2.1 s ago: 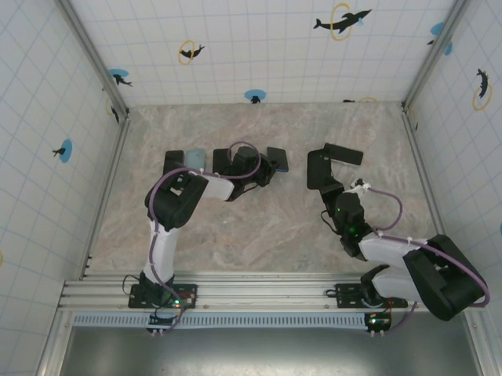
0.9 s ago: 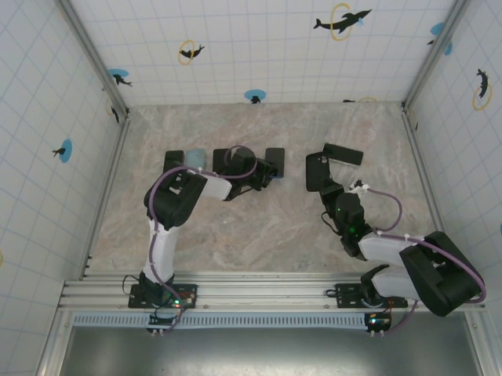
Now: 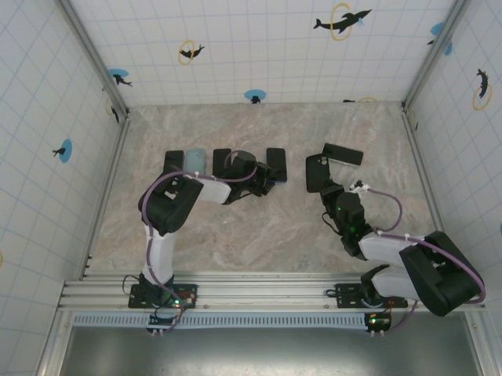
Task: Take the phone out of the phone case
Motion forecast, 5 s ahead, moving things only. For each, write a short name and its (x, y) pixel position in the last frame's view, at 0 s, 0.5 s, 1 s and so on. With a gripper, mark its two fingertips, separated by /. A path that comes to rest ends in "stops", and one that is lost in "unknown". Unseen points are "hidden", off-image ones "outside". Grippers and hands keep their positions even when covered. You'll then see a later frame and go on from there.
black phone case: (318, 173) (315, 174) (301, 162) (300, 162) stops
robot's left gripper: (274, 183)/(277, 170) (273, 183)/(276, 170) (263, 166)/(268, 153) (253, 162)/(259, 148) (251, 163)/(258, 150) (252, 164)/(258, 150) (253, 161)/(260, 148) (251, 161)/(260, 149) (247, 160)/(260, 145) (241, 155)/(256, 141) (238, 158)/(254, 145)
robot's right gripper: (324, 178)/(324, 179) (321, 178)/(322, 179) (307, 165)/(308, 166) (302, 161)/(303, 163) (300, 164)/(304, 168) (298, 165)/(304, 168) (296, 164)/(305, 167) (299, 161)/(313, 164) (320, 144)/(342, 143) (328, 145)/(349, 138) (328, 152)/(344, 140)

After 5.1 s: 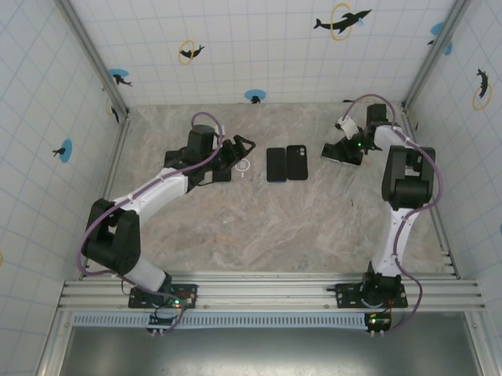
black phone in pale case: (342, 154) (342, 154) (335, 159) (334, 160) (332, 160) (333, 161) (338, 167) (327, 166) (318, 164) (316, 161) (315, 159)
robot's left gripper: (238, 158)/(254, 145) (238, 161)/(254, 147) (239, 161)/(254, 148) (239, 162)/(255, 148) (240, 162)/(255, 148) (241, 162)/(256, 149) (245, 163)/(258, 150) (275, 152)/(287, 141) (298, 150)/(308, 142) (304, 148)/(309, 144) (308, 143)/(310, 141)
robot's right gripper: (328, 153)/(344, 140) (329, 157)/(344, 146) (328, 167)/(342, 154) (327, 170)/(341, 156) (325, 167)/(339, 156) (324, 166)/(338, 155) (331, 171)/(347, 166) (321, 166)/(337, 164) (309, 165)/(324, 162) (306, 164)/(321, 161) (306, 159)/(321, 155)

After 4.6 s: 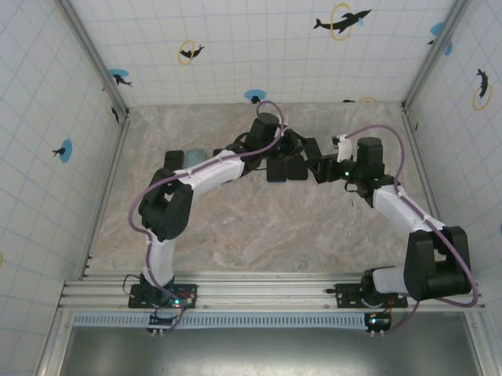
black phone in pale case: (315, 161) (315, 158) (314, 156) (311, 145) (308, 132) (307, 124) (306, 127) (308, 130) (312, 132) (311, 132) (307, 133)
robot's left gripper: (306, 146)/(310, 143) (309, 142)/(310, 141) (306, 141)/(308, 139) (292, 126)/(293, 124) (294, 113)/(295, 111) (293, 112)/(294, 110) (293, 112)/(293, 110) (291, 125)/(292, 123) (293, 124)/(293, 122) (295, 126)/(295, 124) (286, 130)/(290, 117)
robot's right gripper: (306, 162)/(321, 158) (306, 158)/(322, 154) (305, 157)/(322, 153) (321, 157)/(333, 159) (312, 150)/(313, 153) (311, 147)/(311, 149) (311, 146)/(311, 148) (304, 147)/(304, 150) (312, 141)/(312, 144) (314, 139)/(313, 141) (319, 139)/(319, 141)

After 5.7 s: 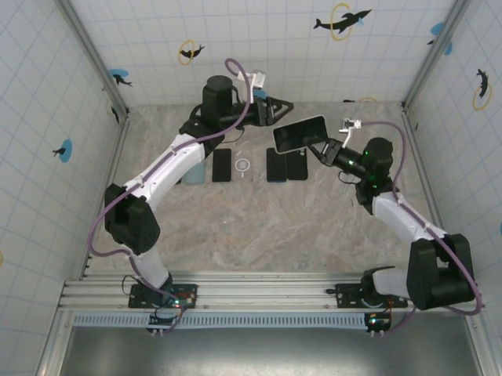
black phone in pale case: (300, 135) (292, 145) (284, 154) (284, 154) (285, 153) (284, 135) (294, 130) (298, 128) (300, 128) (302, 131) (305, 130)
robot's left gripper: (282, 106)/(292, 107) (285, 131)/(291, 137) (290, 142)/(292, 145) (292, 144)/(293, 145) (292, 141)/(293, 142) (283, 119)/(284, 119) (288, 113)/(288, 112) (290, 116)/(290, 114) (290, 116)/(291, 115) (294, 120)/(295, 119) (297, 119)/(297, 117)
robot's right gripper: (304, 138)/(305, 139) (293, 150)/(294, 149) (289, 155)/(289, 154) (287, 156)/(287, 155) (298, 159)/(301, 153) (303, 164)/(306, 166) (302, 157)/(301, 159) (296, 157)/(295, 158) (296, 157)/(296, 157) (300, 160)/(300, 160) (303, 160)/(306, 159)

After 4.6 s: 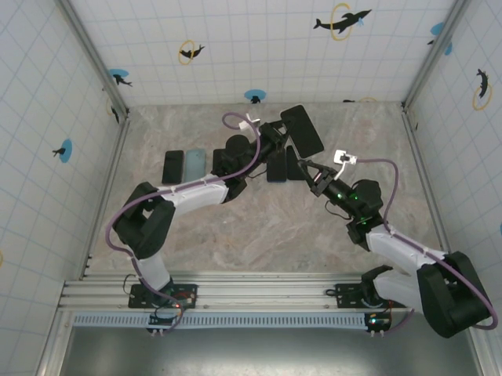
black phone in pale case: (302, 132) (303, 131) (297, 133) (290, 136) (290, 136) (290, 136) (289, 134) (290, 132) (293, 135) (295, 131) (291, 125)
robot's left gripper: (295, 121)/(295, 119) (293, 118)/(294, 117) (288, 113)/(289, 114) (293, 122)/(293, 124) (293, 124)/(293, 126) (293, 124)/(293, 126) (293, 122)/(293, 124) (293, 120)/(293, 122) (298, 124)/(297, 125) (291, 111)/(291, 111) (288, 111)/(289, 110)
robot's right gripper: (300, 161)/(300, 161) (307, 162)/(311, 160) (298, 162)/(303, 154) (290, 166)/(291, 159) (288, 167)/(289, 162) (287, 166)/(288, 164) (288, 163)/(288, 160) (290, 161)/(291, 158) (296, 148)/(296, 147) (313, 154)/(320, 148) (313, 147)/(316, 147)

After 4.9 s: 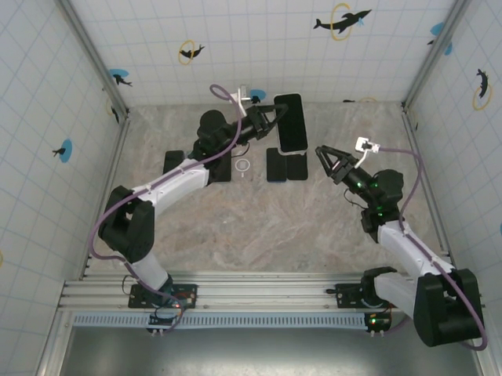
black phone in pale case: (291, 124) (291, 127) (292, 128) (296, 130) (301, 133) (306, 135) (312, 140) stops
robot's left gripper: (287, 109)/(287, 108) (287, 112)/(288, 110) (286, 114)/(286, 113) (289, 117)/(289, 115) (291, 120)/(291, 116) (290, 128)/(294, 116) (281, 147)/(285, 135) (301, 166)/(305, 155) (309, 168)/(312, 158) (313, 165)/(315, 156) (313, 165)/(314, 157)
robot's right gripper: (318, 148)/(322, 147) (312, 145)/(313, 146) (306, 147)/(308, 149) (306, 142)/(305, 145) (306, 141)/(305, 143) (309, 142)/(308, 143) (320, 148)/(319, 150) (322, 154)/(322, 155) (321, 154)/(321, 155) stops

